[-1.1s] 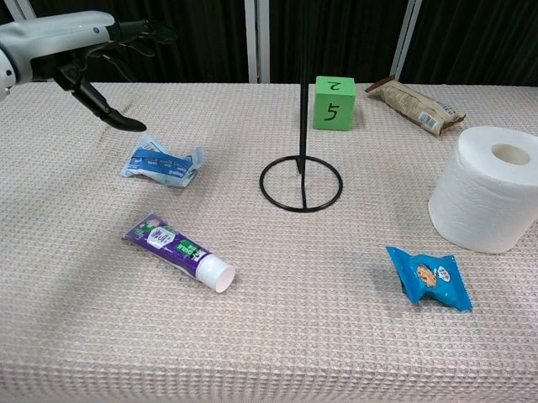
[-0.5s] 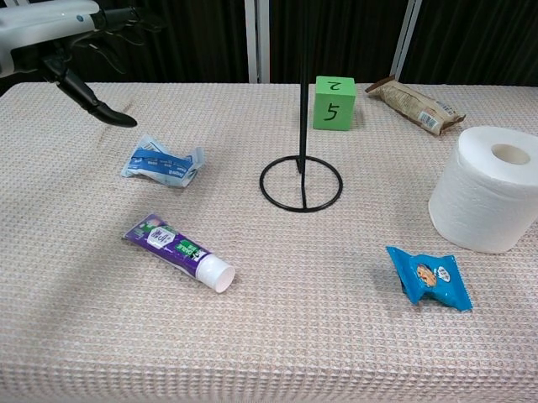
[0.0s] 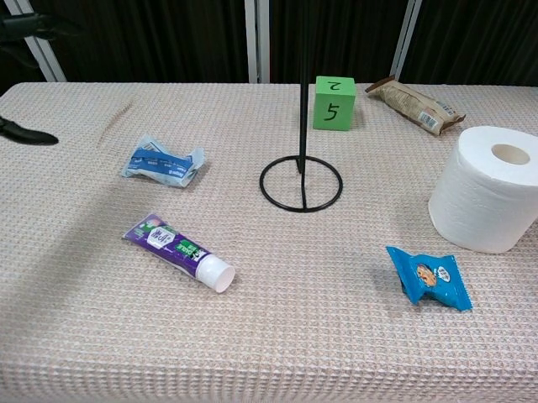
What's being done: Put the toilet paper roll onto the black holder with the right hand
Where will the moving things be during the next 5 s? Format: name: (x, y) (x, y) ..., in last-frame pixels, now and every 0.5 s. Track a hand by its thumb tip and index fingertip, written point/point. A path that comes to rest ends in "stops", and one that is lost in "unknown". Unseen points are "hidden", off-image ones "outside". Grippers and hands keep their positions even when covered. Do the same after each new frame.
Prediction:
white toilet paper roll: (489, 189) (489, 189) (488, 189) (488, 180) (504, 144) (521, 69) hidden hidden (311, 3) (319, 21) (331, 45)
right robot hand: outside outside (533, 208)/(525, 121) (511, 209)/(495, 121) outside outside outside outside outside outside (337, 14)/(346, 2)

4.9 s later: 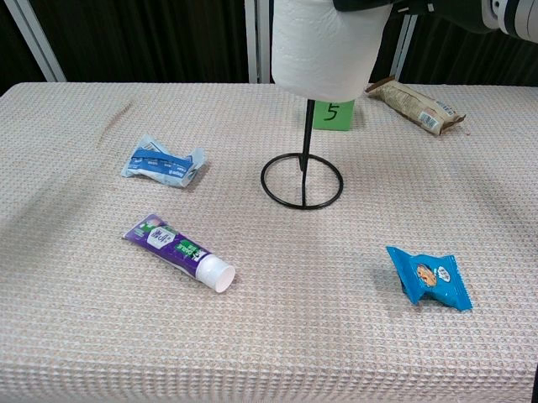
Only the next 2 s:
white toilet paper roll: (329, 37) (338, 75) (338, 107) (332, 146) (330, 154)
black wire roll holder: (308, 128) (317, 131) (326, 136) stops
right robot hand: (335, 3)/(345, 0) (344, 57)/(351, 10) (344, 91)/(356, 34) (386, 100)/(386, 22) outside

